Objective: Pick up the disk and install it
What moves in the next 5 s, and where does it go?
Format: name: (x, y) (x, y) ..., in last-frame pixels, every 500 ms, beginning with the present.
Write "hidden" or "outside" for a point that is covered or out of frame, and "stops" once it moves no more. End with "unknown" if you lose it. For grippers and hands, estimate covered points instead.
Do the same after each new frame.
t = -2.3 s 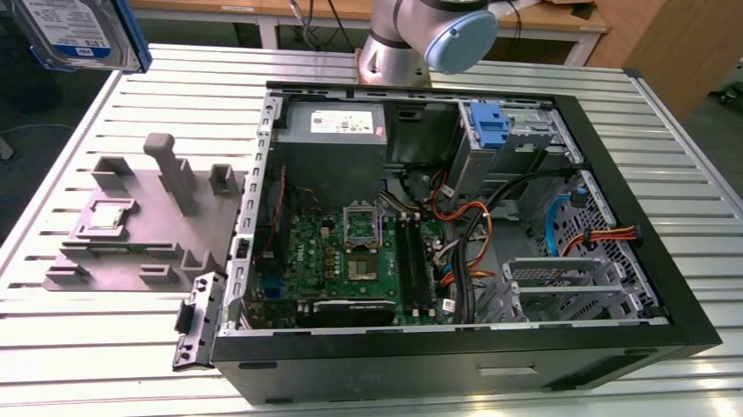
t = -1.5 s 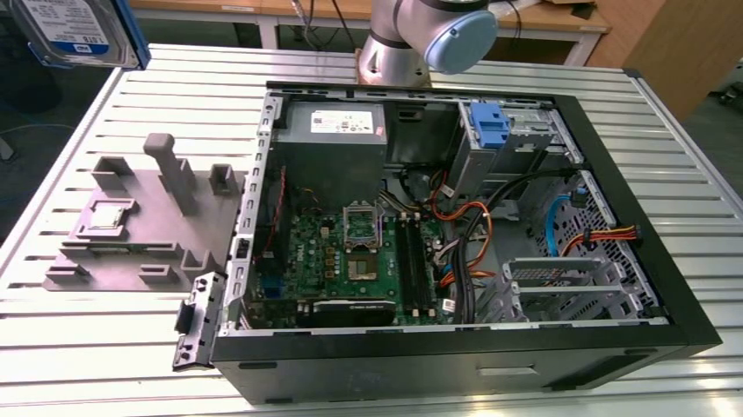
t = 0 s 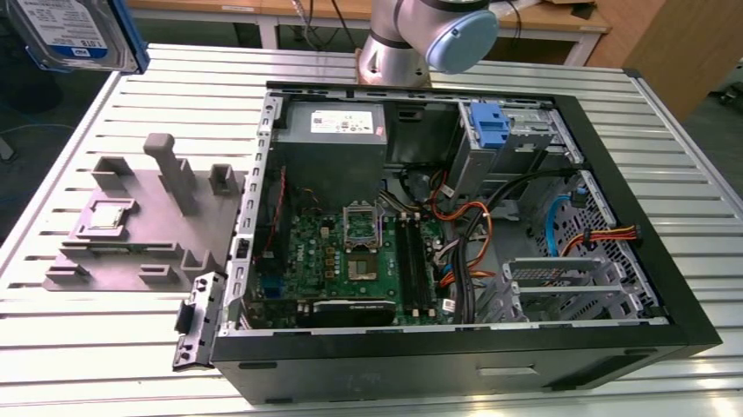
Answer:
hard disk in blue caddy: (71, 19) (75, 19) (82, 20) (88, 20) (95, 20) (100, 20) (105, 20) (109, 21) (112, 21) stops

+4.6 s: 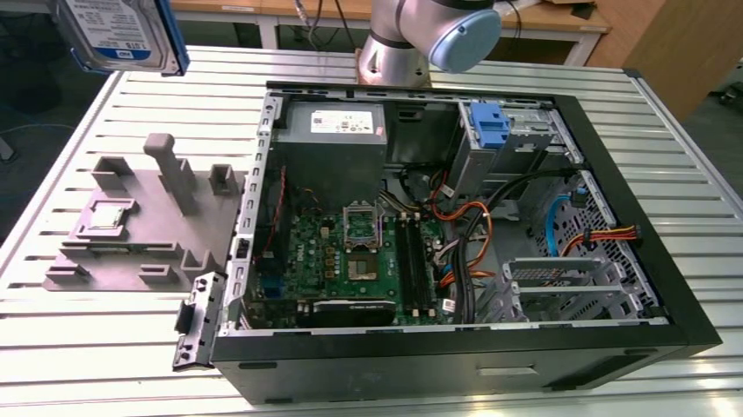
hard disk in blue caddy: (116, 21) (118, 21) (118, 21) (118, 21) (118, 21) (121, 22) (124, 24) (127, 28) (130, 32) (133, 35) (140, 37)

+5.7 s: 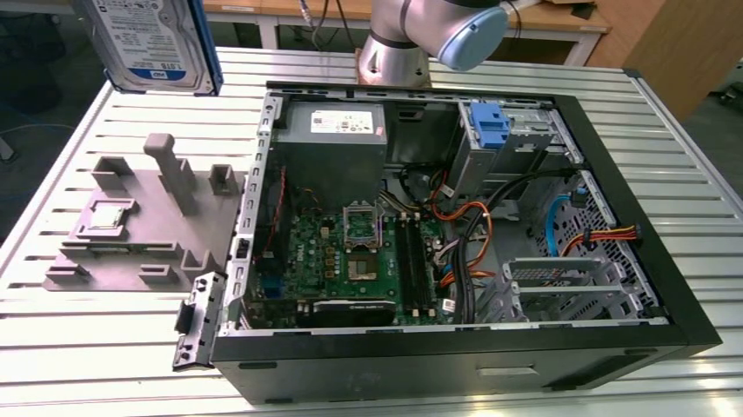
hard disk in blue caddy: (151, 38) (152, 38) (154, 38) (157, 38) (162, 38) (164, 40) (164, 43) (163, 49) (172, 50) (186, 50) (202, 51)

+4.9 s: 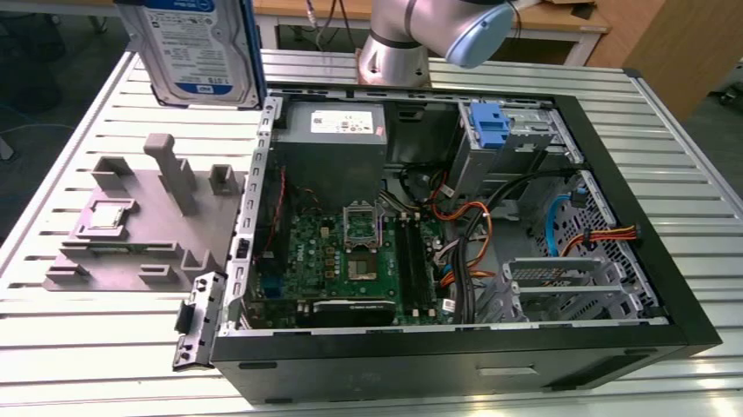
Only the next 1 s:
hard disk in blue caddy: (199, 51) (214, 52) (225, 52)

